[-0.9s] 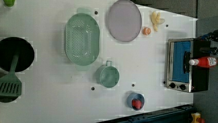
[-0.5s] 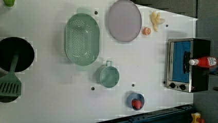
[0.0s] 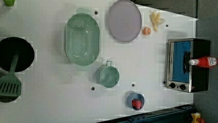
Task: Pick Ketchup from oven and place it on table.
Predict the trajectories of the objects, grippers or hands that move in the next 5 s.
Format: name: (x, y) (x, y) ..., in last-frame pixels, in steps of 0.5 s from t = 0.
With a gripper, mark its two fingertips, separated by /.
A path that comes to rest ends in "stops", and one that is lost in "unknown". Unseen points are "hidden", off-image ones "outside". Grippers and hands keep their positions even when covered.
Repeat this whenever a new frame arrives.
red ketchup bottle: (205, 62) (205, 62) (205, 62) (205, 62) (205, 61) (205, 61) (208, 60) hidden hidden (174, 59) (155, 62)
black robot gripper: outside outside outside (209, 55)/(209, 70) (209, 55)/(209, 70) (210, 57)/(209, 69) (212, 56)/(211, 68) outside outside (171, 48)/(181, 60) (153, 54)/(162, 64)

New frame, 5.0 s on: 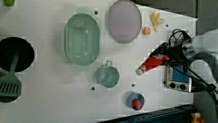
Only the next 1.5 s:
red ketchup bottle: (153, 63) (147, 68) (142, 67) (140, 67)
black robot gripper: (151, 54)/(160, 65) (145, 61)/(153, 70) (144, 57)/(151, 68) (166, 46)/(173, 61)

